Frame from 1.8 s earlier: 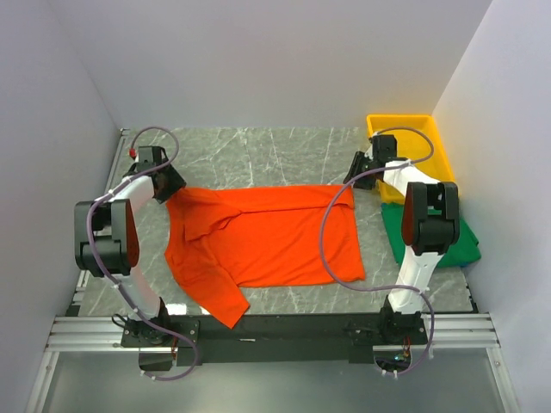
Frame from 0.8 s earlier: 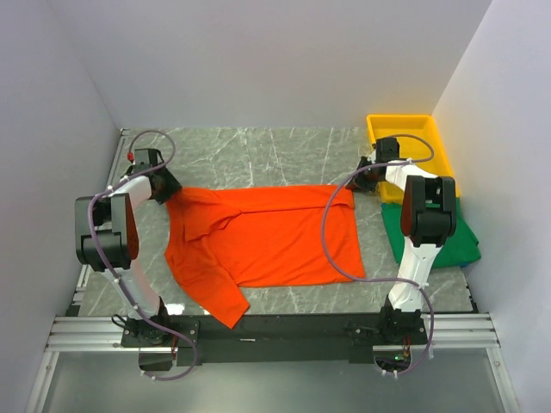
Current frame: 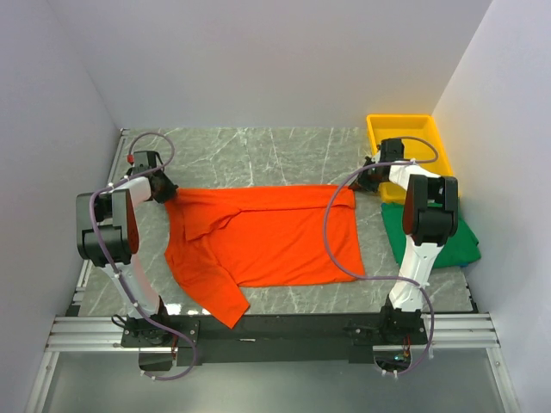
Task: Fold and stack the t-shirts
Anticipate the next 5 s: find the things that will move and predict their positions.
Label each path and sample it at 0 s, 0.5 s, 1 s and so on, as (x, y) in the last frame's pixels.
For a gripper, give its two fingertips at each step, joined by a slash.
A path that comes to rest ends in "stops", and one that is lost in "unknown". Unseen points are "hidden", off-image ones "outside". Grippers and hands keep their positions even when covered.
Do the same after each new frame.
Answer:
robot's left gripper: (175, 194)/(175, 194) (168, 197)/(171, 195) (147, 188)/(166, 174) (157, 212)/(178, 199) (160, 226)/(182, 214) stops
robot's right gripper: (350, 188)/(350, 188) (351, 185)/(351, 185) (354, 176)/(361, 179) (284, 209)/(289, 210) (233, 226)/(238, 228) (222, 220)/(226, 223) (220, 222)/(224, 225) (221, 225)/(221, 225) (224, 226)/(224, 226) (227, 223)/(227, 223) (227, 220)/(230, 221)

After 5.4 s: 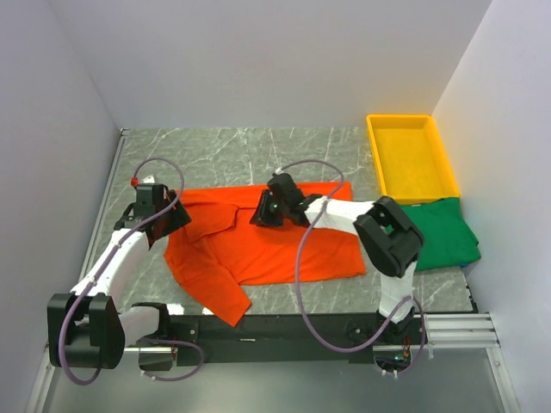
robot's left gripper: (170, 228)/(188, 218) (184, 236)/(196, 228) (185, 241)/(193, 232) (187, 236)/(193, 228) (187, 239)/(193, 231) (191, 234)/(192, 233) (192, 233)/(192, 233) (194, 235)/(194, 235) (198, 244)/(199, 244) (180, 231)/(189, 217) (174, 203)/(181, 197)
robot's right gripper: (251, 222)/(256, 223) (250, 217)/(254, 218) (238, 220)/(242, 221) (233, 217)/(237, 219) (232, 221)/(236, 222) (233, 221)/(235, 222) (233, 221)/(235, 222) (233, 221)/(237, 223) (238, 220)/(243, 221) (280, 195)/(287, 197) (324, 188)/(332, 190)

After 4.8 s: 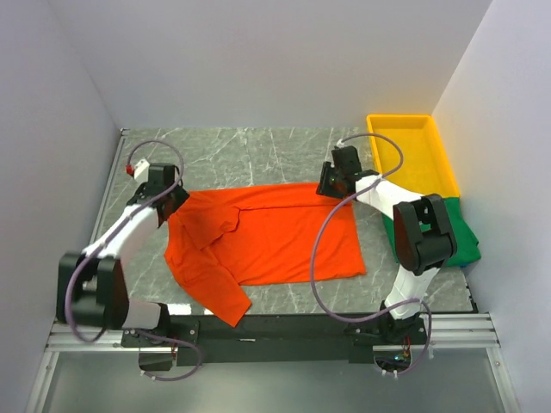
orange t-shirt: (256, 240) (256, 240) (251, 236) (249, 234) (249, 230) (249, 223) (249, 218) stops
robot's left gripper: (175, 202)/(182, 195) (173, 202)/(179, 198) (171, 193)/(177, 189) (170, 191)/(176, 185) (170, 190)/(176, 185) (168, 185)/(174, 180) (165, 183)/(176, 173) (148, 203)/(162, 187) (169, 255)/(180, 243) (168, 260)/(176, 252) (168, 262)/(174, 256)
robot's right gripper: (317, 192)/(325, 193) (333, 191)/(340, 193) (332, 183)/(339, 184) (328, 190)/(334, 191) (317, 190)/(323, 191) (313, 177)/(318, 178) (315, 169)/(321, 171) (329, 183)/(339, 185) (338, 234)/(348, 235) stops

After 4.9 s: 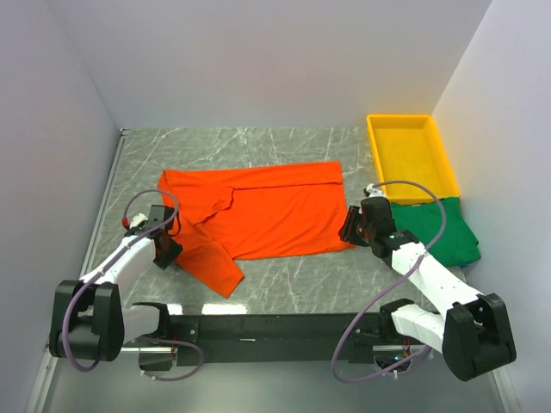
orange t-shirt: (249, 217) (249, 217) (248, 218) (248, 218) (248, 219) (248, 219) (249, 220) (248, 214) (247, 209) (246, 205) (246, 203)
robot's left gripper: (168, 263)/(174, 256) (169, 260)/(171, 258) (169, 260)/(169, 260) (167, 260)/(167, 260) (166, 260)/(166, 260) (165, 260)/(165, 260) (165, 259)/(165, 259) (162, 245)/(162, 245) (161, 226)/(161, 226) (160, 212)/(160, 212) (161, 211)/(161, 211)
robot's right gripper: (340, 232)/(349, 234) (345, 235)/(357, 240) (349, 237)/(361, 243) (347, 242)/(358, 249) (349, 243)/(358, 249) (354, 245)/(356, 247) (359, 248)/(359, 248) (360, 238)/(360, 238) (357, 218)/(357, 218) (354, 204)/(354, 204) (352, 202)/(352, 202)

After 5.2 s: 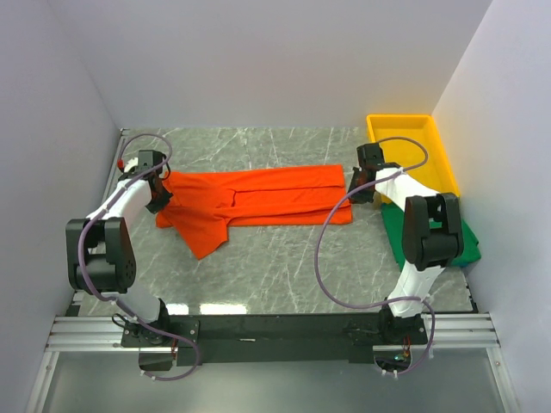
robot's left gripper: (160, 208)/(160, 208) (160, 208)/(160, 208) (159, 211)/(163, 207) (148, 209)/(167, 192) (159, 231)/(176, 216) (163, 207)/(174, 197) (165, 209)/(175, 199) (164, 209)/(175, 199) (164, 209)/(174, 200) (169, 205)/(169, 205) (159, 208)/(159, 208)
robot's right gripper: (352, 202)/(352, 202) (351, 196)/(351, 196) (346, 196)/(351, 198) (345, 183)/(356, 187) (341, 203)/(352, 206) (344, 195)/(353, 198) (342, 198)/(349, 201) (341, 193)/(348, 197) (343, 192)/(346, 193) (345, 193)/(345, 193) (349, 196)/(349, 196)

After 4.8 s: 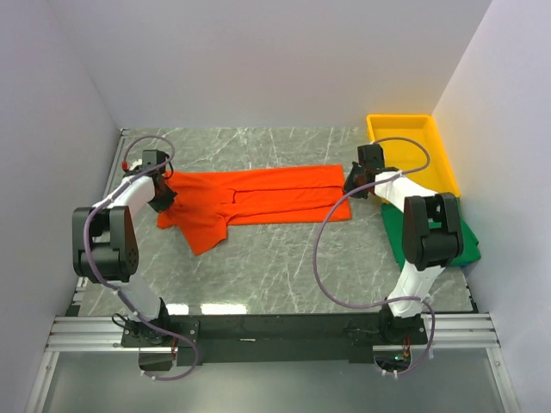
orange t-shirt: (246, 201) (251, 207) (254, 212) (255, 214) (252, 212) (249, 208) stops
robot's left gripper: (167, 207)/(167, 207) (158, 228)/(158, 228) (160, 247)/(160, 247) (158, 253)/(158, 253) (157, 239)/(157, 238) (158, 223)/(158, 222) (157, 215)/(159, 214) (145, 217)/(165, 202) (183, 243)/(199, 234) (197, 252)/(209, 245) (200, 246)/(200, 246)
robot's right gripper: (346, 193)/(346, 193) (353, 212)/(353, 212) (356, 238)/(356, 238) (357, 242)/(357, 242) (354, 223)/(354, 223) (349, 211)/(349, 211) (347, 204)/(347, 204) (343, 202)/(350, 205) (333, 211)/(344, 213) (331, 238)/(342, 239) (329, 238)/(340, 240)

